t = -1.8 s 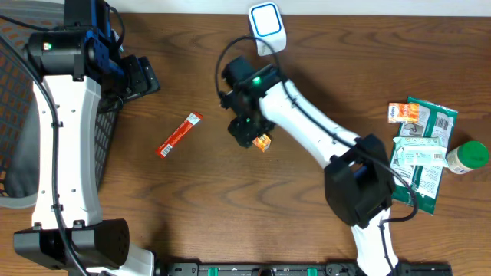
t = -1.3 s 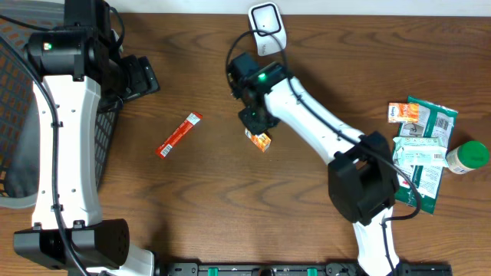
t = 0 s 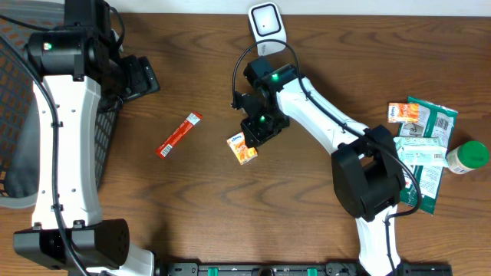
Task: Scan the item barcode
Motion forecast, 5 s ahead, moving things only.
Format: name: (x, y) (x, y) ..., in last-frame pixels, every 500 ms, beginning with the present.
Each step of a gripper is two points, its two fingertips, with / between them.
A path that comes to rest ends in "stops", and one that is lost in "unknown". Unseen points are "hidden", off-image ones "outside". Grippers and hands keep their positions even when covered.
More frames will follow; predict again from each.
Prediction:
small orange packet: (242, 148) (242, 148) (241, 148) (262, 120) hidden hidden (275, 7) (275, 17) (275, 24) (282, 26) (311, 46)
robot's right gripper: (247, 146)/(256, 141) (247, 147)/(254, 144) (247, 147)/(247, 147) (271, 118)/(271, 118) (296, 74)/(296, 74) (302, 18)/(302, 18) (271, 5)/(271, 5) (274, 21)/(274, 21) (273, 23)/(273, 23) (279, 23)/(279, 23) (317, 41)/(317, 41)

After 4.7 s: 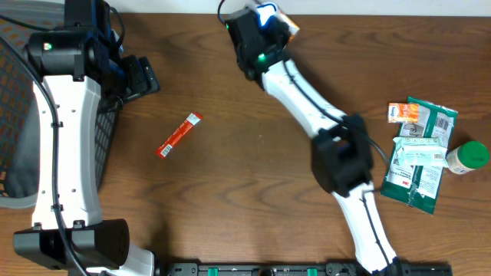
small orange packet: (286, 27) (328, 60) (370, 92) (393, 117) (387, 131) (382, 144) (378, 153) stops
red stick sachet: (179, 135) (179, 135) (179, 135) (179, 135) (179, 135) (179, 135) (179, 135) (179, 135) (179, 135) (179, 135) (191, 142)
robot's left gripper: (115, 101)/(151, 86) (115, 101)/(151, 86) (115, 101)/(151, 86) (115, 101)/(151, 86) (115, 101)/(151, 86) (115, 101)/(151, 86) (115, 96)/(151, 81) (142, 129)/(164, 122) (159, 122)/(161, 121) (160, 123)/(162, 122) (175, 137)/(177, 136)
robot's right gripper: (287, 26)/(287, 26) (344, 66)/(344, 66) (387, 88)/(387, 88) (415, 121)/(415, 121) (407, 127)/(418, 134) (326, 124)/(348, 131) (279, 130)/(300, 130) stops

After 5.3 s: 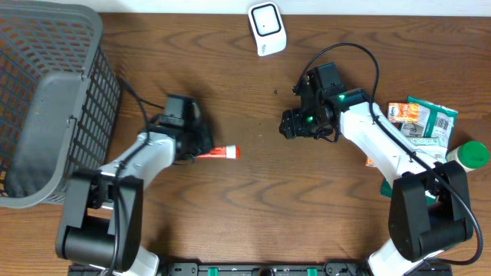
red stick sachet: (212, 153) (213, 157) (213, 159) (211, 161) (209, 162) (209, 163) (211, 163) (222, 161) (237, 157) (245, 155) (249, 154)
robot's left gripper: (209, 146)/(212, 145) (238, 152)/(241, 152) (226, 159)/(229, 158) (222, 167)/(224, 166) (186, 143)/(201, 137) (184, 151)/(201, 144) (197, 157)/(212, 150) (212, 157)/(226, 152) (232, 146)/(245, 142) (234, 149)/(248, 145) (244, 151)/(258, 147)

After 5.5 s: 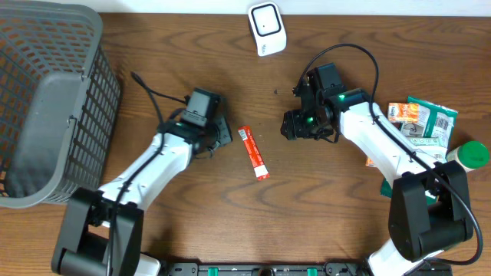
robot's left gripper: (221, 134)/(222, 134) (231, 121)/(232, 121) (242, 131)/(244, 131) (242, 137)/(244, 137) (241, 137)/(243, 137) (241, 137)/(243, 137) (241, 137)/(243, 137) (241, 137)/(243, 137) (240, 137)/(243, 136) (228, 130)/(246, 129) (238, 129)/(244, 129)
robot's right gripper: (282, 131)/(302, 130) (281, 134)/(300, 133) (273, 149)/(286, 147) (271, 160)/(283, 159) (262, 166)/(272, 165) (254, 167)/(264, 167) (256, 168)/(260, 168) (255, 170)/(255, 170) (256, 168)/(256, 168) (262, 159)/(262, 159) (262, 159)/(274, 156)

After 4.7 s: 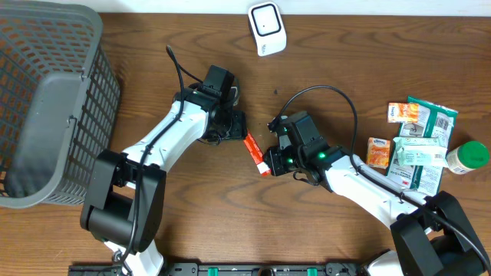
red stick sachet: (254, 150) (254, 150) (254, 150) (252, 150) (250, 150) (249, 150) (249, 150) (249, 150) (244, 145) (244, 138) (245, 130)
robot's left gripper: (228, 134)/(245, 133) (240, 134)/(245, 134) (240, 139)/(245, 139) (244, 138)/(246, 137) (244, 137)/(246, 136) (212, 114)/(230, 112) (229, 129)/(246, 128) (234, 136)/(249, 135) (242, 133)/(244, 133) (236, 116)/(237, 115) (244, 110)/(246, 110)
robot's right gripper: (263, 159)/(269, 158) (262, 159)/(273, 156) (256, 167)/(267, 163) (253, 166)/(258, 164) (253, 162)/(253, 162) (264, 156)/(264, 156) (268, 163)/(280, 159) (267, 165)/(278, 162) (263, 168)/(274, 164) (261, 158)/(272, 156) (246, 149)/(251, 146)

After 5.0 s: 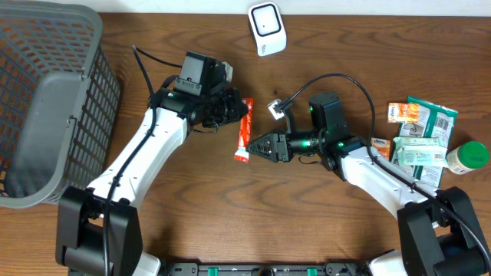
red stick sachet: (245, 130) (249, 130) (255, 136) (276, 133) (278, 118) (278, 29) hidden hidden hidden hidden (269, 9)
robot's left gripper: (244, 110)/(246, 110) (253, 111)/(254, 111) (235, 105)/(253, 98) (181, 104)/(198, 93) (143, 119)/(166, 104) stops
robot's right gripper: (246, 149)/(251, 146) (246, 145)/(247, 144) (252, 150)/(252, 150) (282, 161)/(282, 161) (301, 121)/(301, 121) (312, 59)/(312, 59) (287, 30)/(287, 30) (287, 13)/(287, 13) (286, 26)/(286, 26) (289, 34)/(289, 34) (278, 32)/(278, 32)

